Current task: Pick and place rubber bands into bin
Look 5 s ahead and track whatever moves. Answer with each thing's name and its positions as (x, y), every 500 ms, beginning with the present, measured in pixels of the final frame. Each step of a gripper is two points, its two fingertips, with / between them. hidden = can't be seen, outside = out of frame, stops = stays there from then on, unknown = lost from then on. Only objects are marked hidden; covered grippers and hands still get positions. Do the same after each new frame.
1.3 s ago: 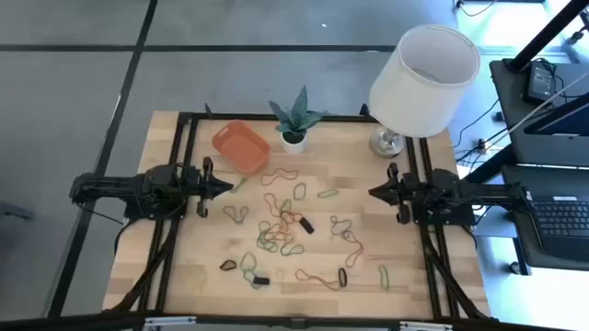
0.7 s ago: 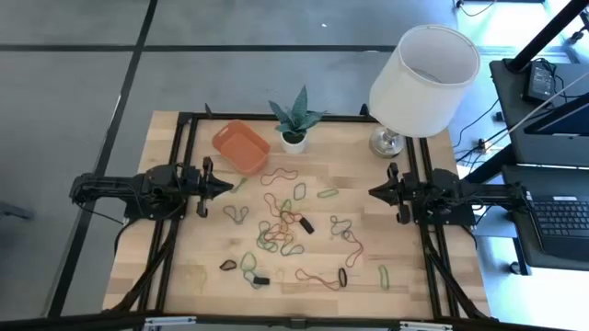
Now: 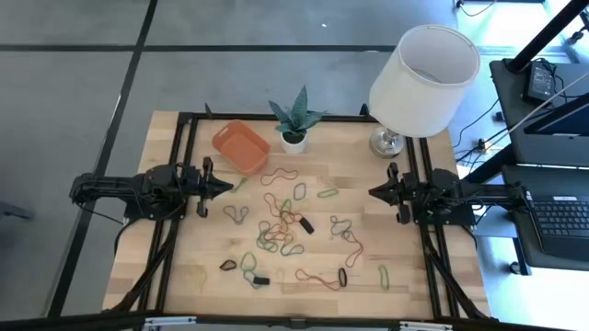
robot's right gripper: (369, 194)/(369, 192) (369, 194)/(369, 192) (372, 190)/(371, 188) (367, 176)/(367, 176) (339, 173)/(339, 173) (326, 186)/(325, 183) (325, 196)/(323, 188) (325, 195)/(325, 193) (293, 170)/(293, 170) (250, 145)/(250, 145) (248, 148)/(249, 145)

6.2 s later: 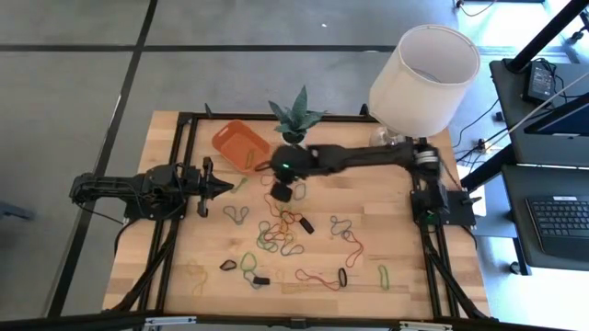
robot's left gripper: (234, 187)/(234, 187) (233, 177)/(233, 177) (223, 165)/(223, 165) (219, 161)/(219, 162) (219, 158)/(219, 158) (237, 159)/(237, 159) (249, 186)/(249, 186) (241, 217)/(241, 222) (237, 221)/(236, 227) (234, 217)/(234, 217) (239, 167)/(239, 167)
robot's right gripper: (276, 175)/(276, 175) (316, 180)/(316, 180) (341, 184)/(342, 183) (344, 184)/(344, 184) (343, 181)/(343, 181) stops

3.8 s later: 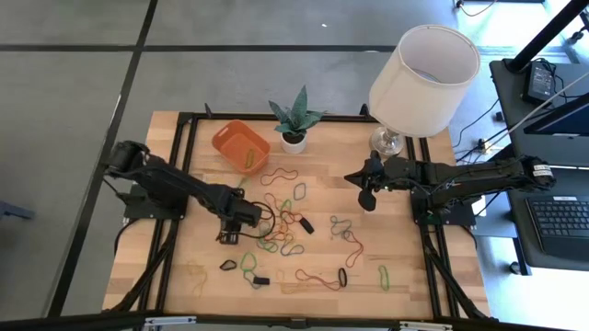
robot's left gripper: (239, 219)/(237, 226) (237, 222)/(237, 222) (238, 190)/(238, 190) (240, 146)/(240, 146) (242, 148)/(242, 148) (240, 147)/(242, 150) (240, 133)/(244, 138) (257, 168)/(257, 168) (263, 205)/(263, 205) (251, 218)/(251, 218) (233, 206)/(233, 206)
robot's right gripper: (344, 179)/(345, 178) (344, 179)/(345, 178) (344, 178)/(344, 178) (344, 178)/(344, 178) (343, 178)/(343, 177) (344, 176)/(344, 175) (344, 175)/(344, 174) (344, 175)/(344, 174) (342, 173)/(343, 173) (335, 180)/(335, 180) (319, 203)/(320, 203)

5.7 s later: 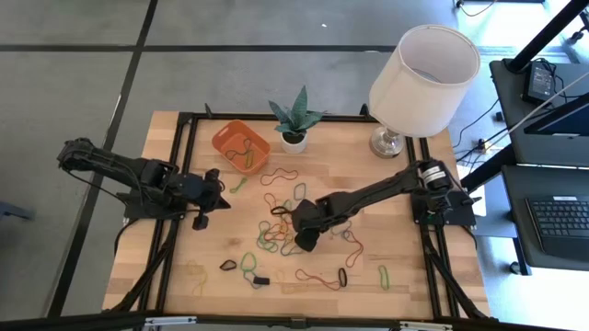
robot's right gripper: (309, 234)/(314, 226) (304, 228)/(308, 223) (305, 225)/(305, 225) (300, 223)/(300, 223) (304, 225)/(307, 220) (303, 230)/(310, 221) (308, 232)/(309, 230) (300, 228)/(301, 227) (292, 210)/(292, 209) (260, 158)/(260, 158) (239, 157)/(240, 155)

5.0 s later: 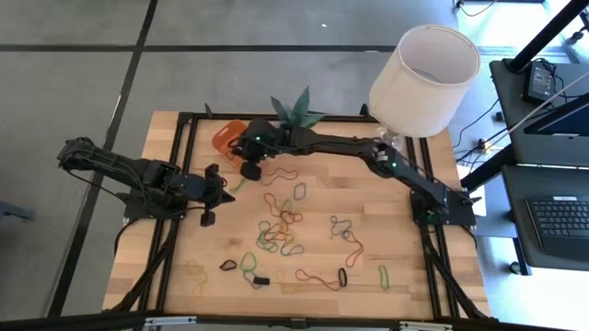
robot's left gripper: (235, 201)/(235, 201) (234, 204)/(234, 204) (232, 207)/(232, 207) (233, 205)/(233, 205) (240, 199)/(240, 199) (250, 195)/(250, 195) (218, 179)/(222, 183) (209, 180)/(214, 185) (209, 177)/(214, 181) (210, 185)/(210, 185) (211, 173)/(212, 174)
robot's right gripper: (239, 157)/(240, 155) (240, 155)/(242, 149) (243, 151)/(245, 148) (254, 186)/(254, 186) (280, 204)/(280, 204) (337, 202)/(338, 202) (349, 201)/(349, 201) (348, 198)/(348, 197) (346, 188)/(347, 188) (346, 186)/(347, 186) (347, 182)/(347, 182)

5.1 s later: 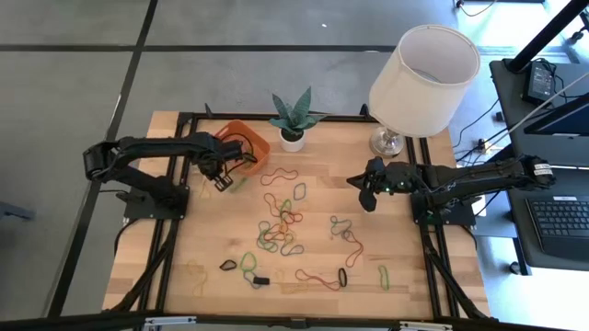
yellow rubber band: (206, 185) (206, 185) (206, 185) (206, 185) (206, 185) (206, 184) (214, 166) (234, 148) (241, 146) (239, 147) hidden
robot's left gripper: (212, 174)/(212, 174) (210, 179)/(215, 184) (213, 185)/(213, 185) (210, 178)/(211, 178) (202, 182)/(207, 186) (206, 186)/(206, 186) (212, 161)/(212, 161) (240, 135)/(240, 135) (240, 146)/(241, 147) (236, 136)/(241, 140) (248, 174)/(248, 174)

